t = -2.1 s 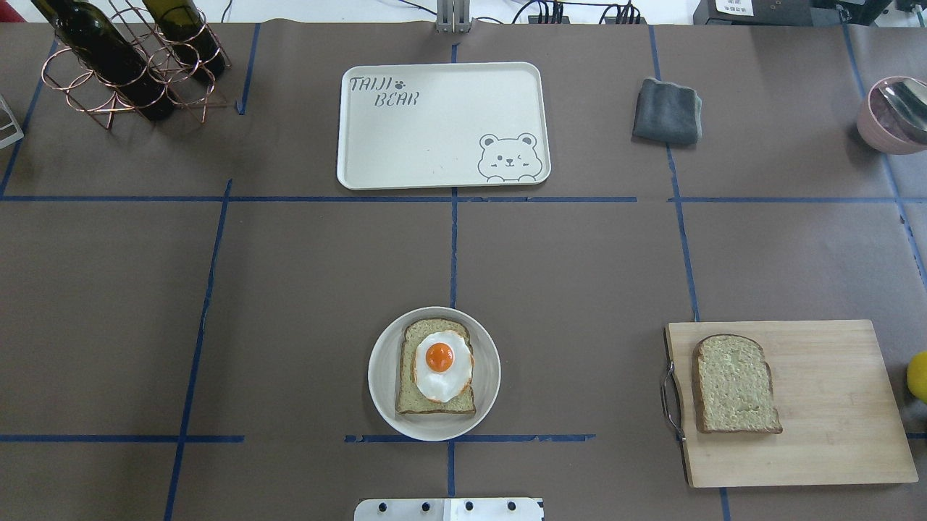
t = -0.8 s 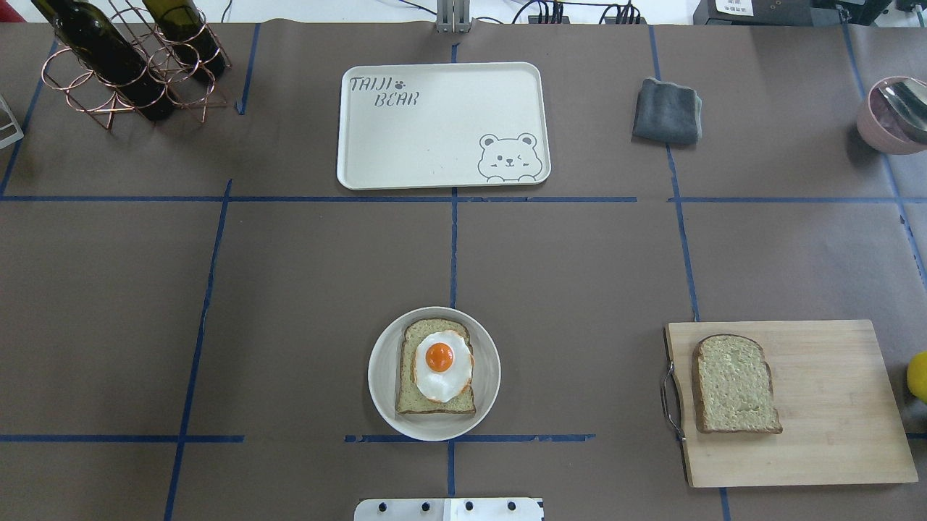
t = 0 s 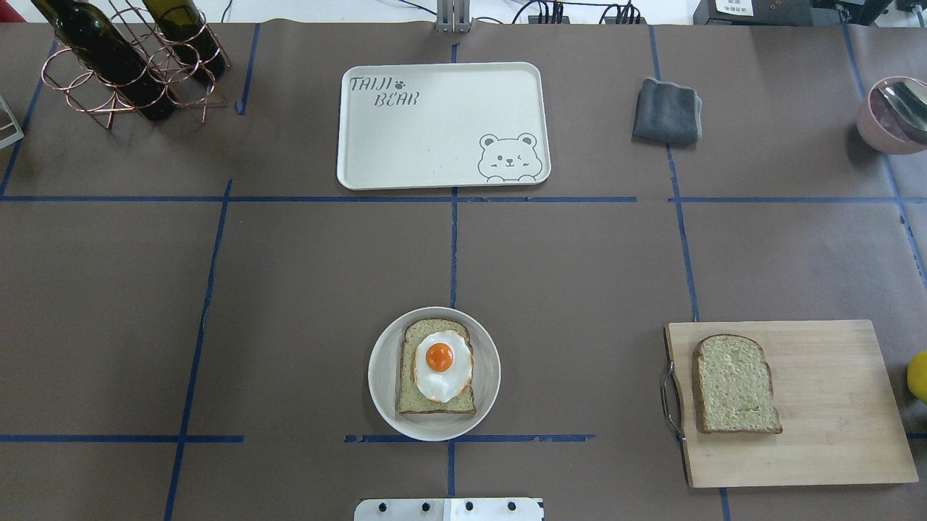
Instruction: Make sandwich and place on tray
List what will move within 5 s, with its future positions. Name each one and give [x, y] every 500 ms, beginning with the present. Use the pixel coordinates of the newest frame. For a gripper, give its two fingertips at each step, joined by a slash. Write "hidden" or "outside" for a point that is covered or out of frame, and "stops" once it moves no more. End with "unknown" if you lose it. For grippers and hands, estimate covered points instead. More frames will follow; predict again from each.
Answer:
robot's left gripper: outside outside/[7, 212] outside/[19, 234] outside outside outside outside stops
robot's right gripper: outside outside outside outside outside [865, 259]/[914, 258] [773, 323]/[821, 321] [743, 373]/[779, 373] [755, 384]/[786, 383] [754, 389]/[781, 388] [753, 393]/[774, 391]

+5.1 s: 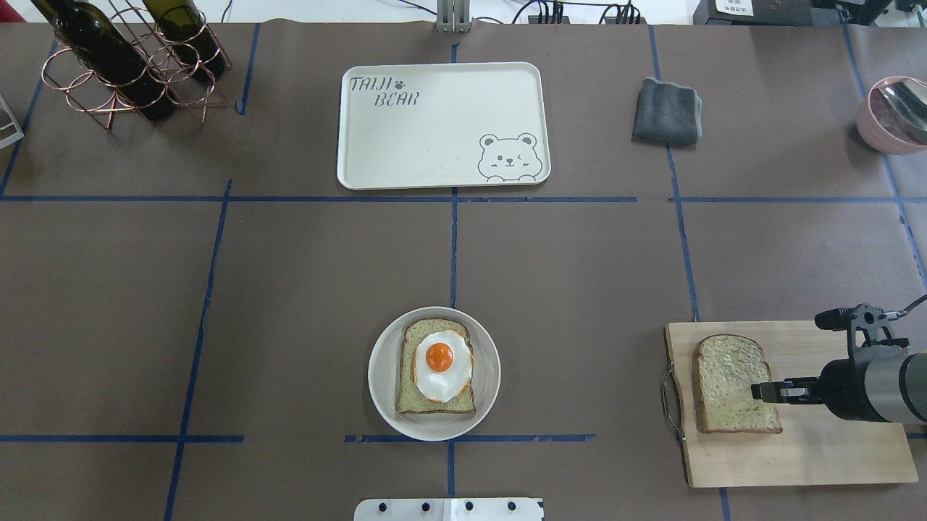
plain bread slice: [736, 385] [733, 386] [726, 385] [672, 372] [618, 358] [577, 351] [445, 364] [435, 367] stops
robot's right gripper: [754, 393]/[773, 391] [758, 392]/[765, 392] [753, 391]/[757, 391] [732, 390]/[735, 390] [660, 370]/[663, 370] [552, 352]/[555, 352] [466, 373]/[470, 373] [460, 375]/[463, 375] [461, 371]/[466, 371] [444, 361]/[491, 364] [502, 298]/[558, 295]

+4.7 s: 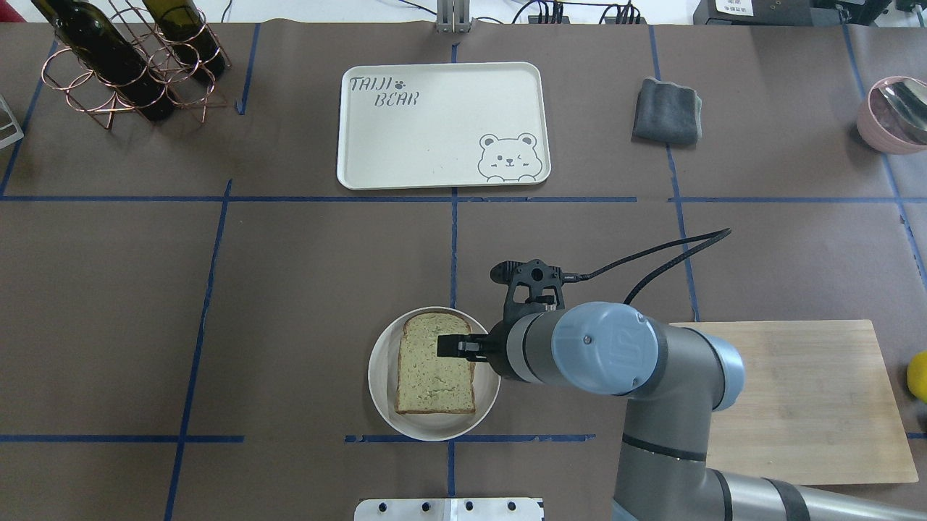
robot's left gripper: outside outside outside outside [8, 193]/[61, 204] [204, 264]/[261, 260] [313, 339]/[363, 327] [345, 365]/[373, 358] [358, 377]/[381, 372] [369, 376]/[385, 373] [381, 374]/[384, 374]
robot's right gripper: [451, 347]/[505, 350] [540, 270]/[595, 263] [732, 210]/[781, 189] outside outside stops

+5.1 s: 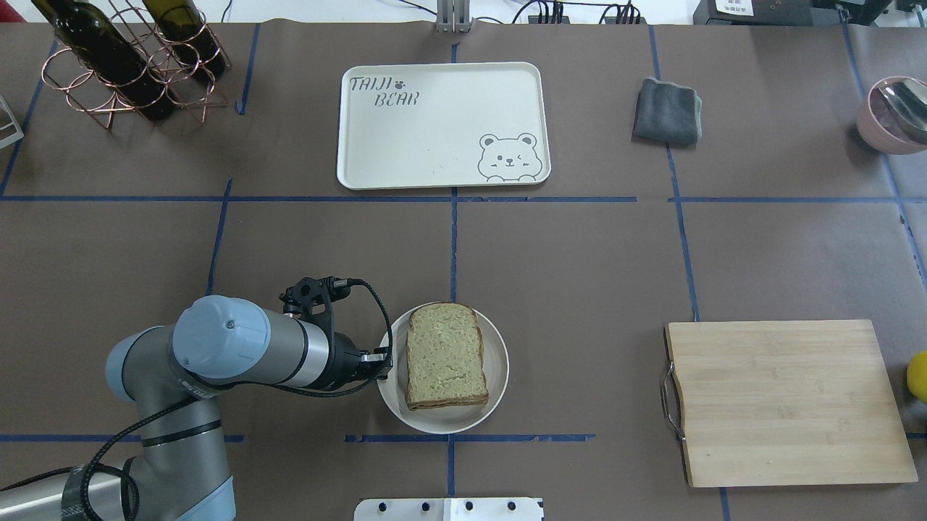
plain bread slice: [445, 355] [448, 335] [448, 281] [443, 184] [452, 115] [453, 100] [448, 104] stops
round white plate: [443, 368] [446, 348] [443, 293] [435, 192] [443, 124] [443, 108] [438, 110] stops
bread slice with egg topping: [445, 362] [448, 342] [446, 288] [437, 189] [444, 121] [445, 106] stops
robot's left gripper: [381, 374]/[383, 374] [384, 356]/[386, 355] [374, 269]/[377, 269] [371, 193]/[373, 192] [379, 130]/[382, 130] [385, 118]/[387, 117] [383, 121]/[384, 120] [375, 121]/[395, 113] [372, 107]/[418, 92] [329, 114]/[380, 105] [177, 112]/[234, 117]

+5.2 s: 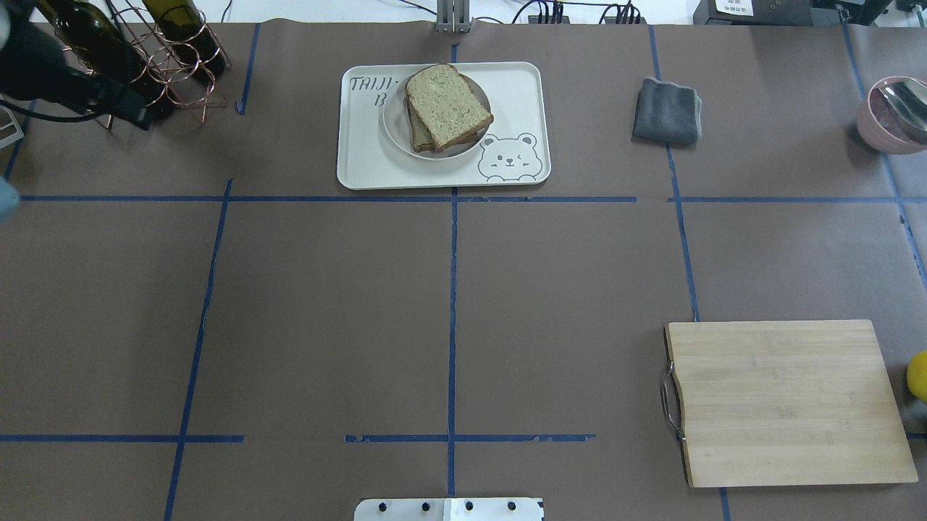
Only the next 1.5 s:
robot's left gripper: [88, 111]/[147, 125] outside outside outside

